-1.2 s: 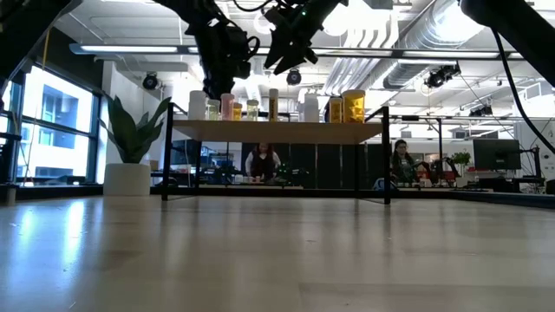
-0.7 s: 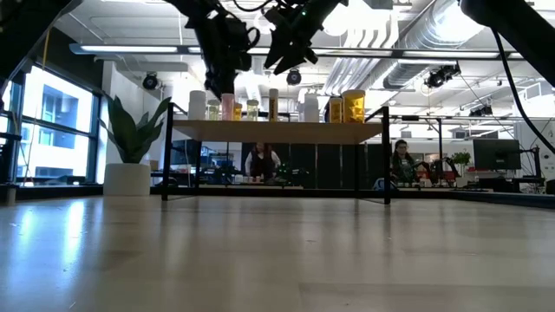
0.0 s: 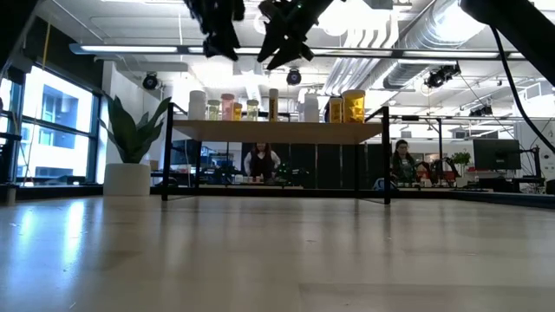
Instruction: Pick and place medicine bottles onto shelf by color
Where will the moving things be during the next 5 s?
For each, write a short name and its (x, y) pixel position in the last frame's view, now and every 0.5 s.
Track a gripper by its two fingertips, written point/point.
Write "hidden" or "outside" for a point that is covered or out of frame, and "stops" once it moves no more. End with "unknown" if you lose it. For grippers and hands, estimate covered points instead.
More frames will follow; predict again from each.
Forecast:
robot's left gripper: (236, 59)/(238, 50) (218, 37)/(217, 23) (175, 28)/(170, 11) (129, 35)/(122, 18) (141, 45)/(133, 28) (150, 75)/(141, 57) (153, 86)/(147, 71) stops
robot's right gripper: (259, 63)/(267, 70) (259, 34)/(267, 43) outside/(258, 5) outside outside outside outside outside/(420, 3) (432, 53)/(434, 68) (421, 82)/(422, 97) (421, 83)/(421, 98)

